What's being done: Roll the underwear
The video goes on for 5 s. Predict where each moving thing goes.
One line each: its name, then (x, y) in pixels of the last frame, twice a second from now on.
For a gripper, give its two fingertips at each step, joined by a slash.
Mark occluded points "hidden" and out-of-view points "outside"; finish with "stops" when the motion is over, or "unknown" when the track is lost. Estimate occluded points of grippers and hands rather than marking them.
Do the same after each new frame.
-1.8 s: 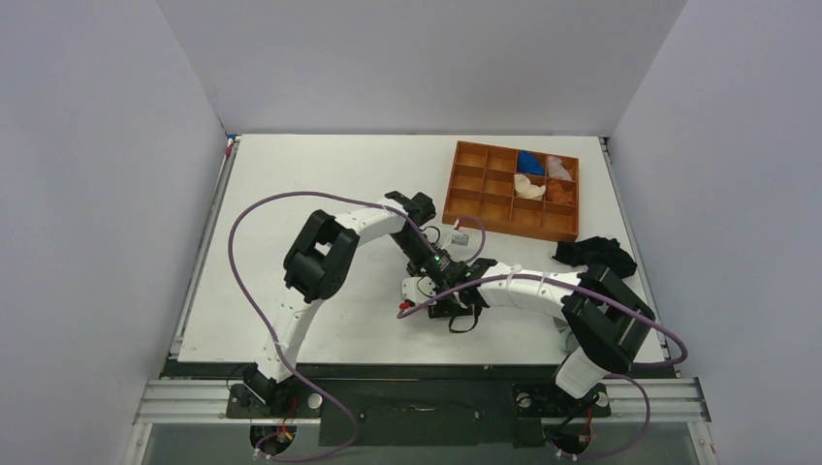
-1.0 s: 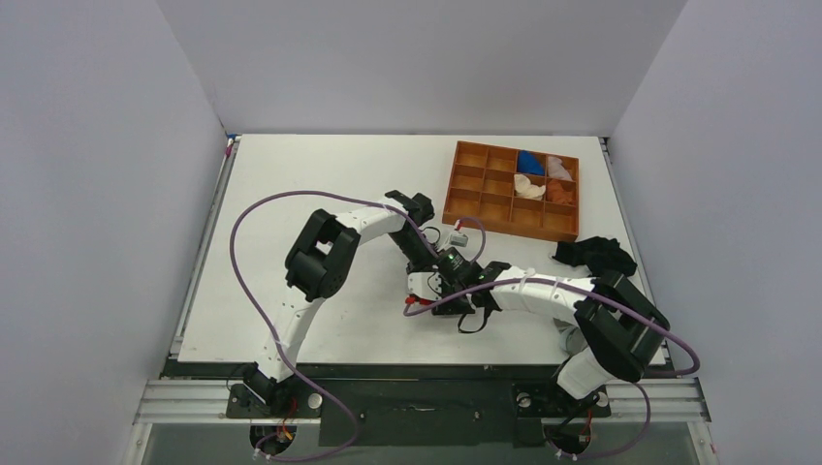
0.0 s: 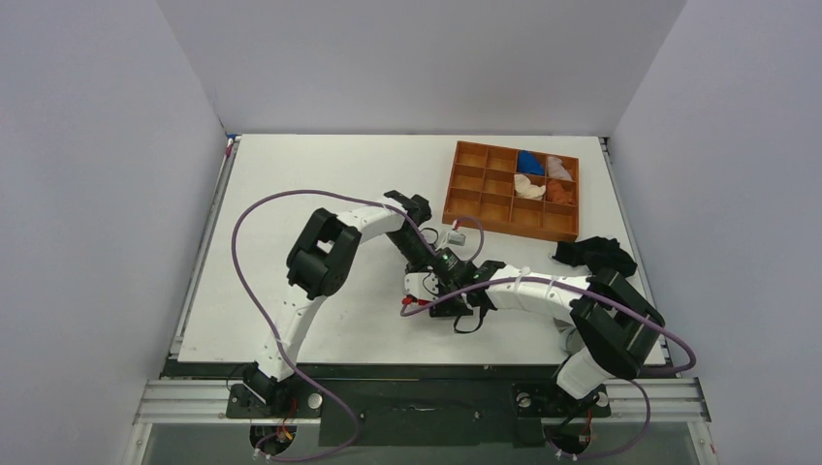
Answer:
red underwear: (437, 299) (437, 302) (435, 304) (435, 306) (435, 306) (443, 294) (451, 283) (456, 275) hidden (565, 179) hidden
robot's left gripper: (433, 301)/(434, 303) (433, 303)/(433, 304) (432, 307)/(433, 309) (432, 308)/(433, 310) (431, 307)/(433, 310) (423, 299)/(426, 308) (405, 279)/(410, 289) (375, 254)/(384, 267) (358, 243)/(374, 257) stops
robot's right gripper: (458, 301)/(456, 273) (456, 304)/(454, 275) (454, 308)/(452, 280) (454, 302)/(453, 295) (455, 304)/(454, 295) (456, 302)/(456, 292) (464, 306)/(464, 296) (496, 250)/(501, 241) (542, 205)/(548, 197) (585, 207)/(592, 199) (581, 222)/(586, 214)

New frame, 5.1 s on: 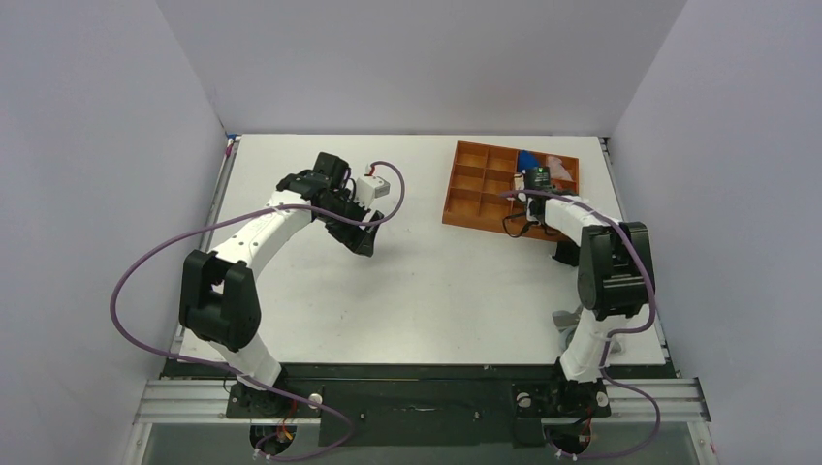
robot's right gripper: (580, 223)/(585, 215) (574, 221)/(578, 213) (571, 225)/(575, 217) (570, 228)/(574, 220) (569, 228)/(573, 220) (567, 228)/(571, 221) (564, 230)/(568, 223) (560, 233)/(569, 219) (556, 235)/(568, 220) (548, 236)/(563, 223) (545, 237)/(560, 225)

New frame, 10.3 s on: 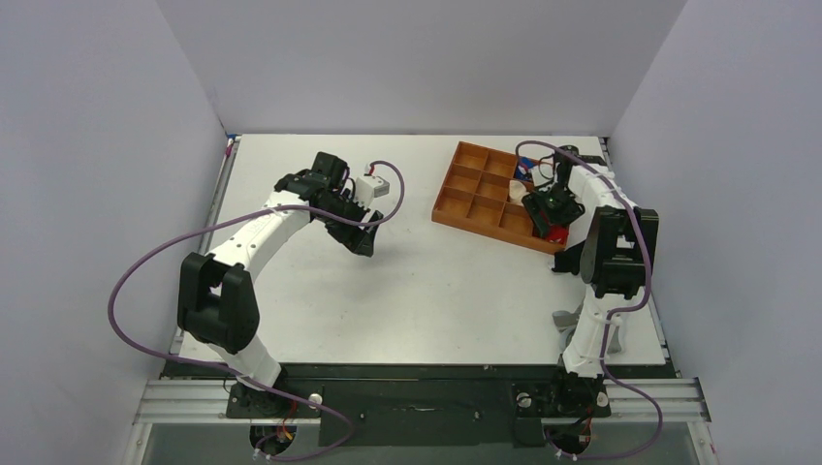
robot's left gripper: (355, 238)/(372, 253) (355, 238)/(372, 253) (355, 238)/(372, 253) (355, 238)/(372, 253) (355, 238)/(372, 253) (354, 238)/(371, 252) (354, 238)/(370, 253) (352, 238)/(369, 253) (349, 238)/(366, 252) (339, 228)/(359, 244) (320, 208)/(351, 227)
robot's right gripper: (539, 238)/(559, 228) (541, 233)/(562, 224) (547, 237)/(559, 231) (550, 240)/(555, 238) (546, 241)/(556, 236) (541, 226)/(560, 218) (537, 224)/(550, 219) (543, 226)/(548, 223) (542, 228)/(548, 223) (531, 234)/(550, 222) (551, 207)/(587, 194)

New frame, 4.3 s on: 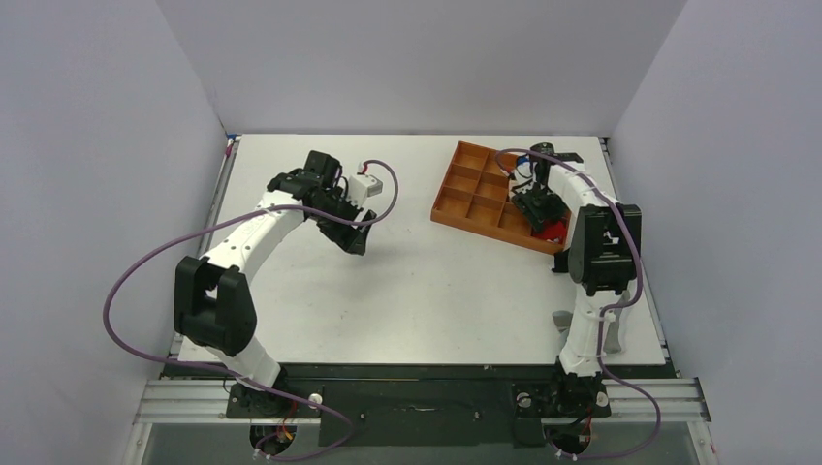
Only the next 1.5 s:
robot's left gripper: (346, 236)/(364, 251) (331, 218)/(355, 236) (298, 195)/(335, 208) (263, 203)/(304, 206)
robot's right gripper: (537, 233)/(553, 222) (536, 213)/(562, 201) (566, 211)/(607, 204) (569, 221)/(612, 221)

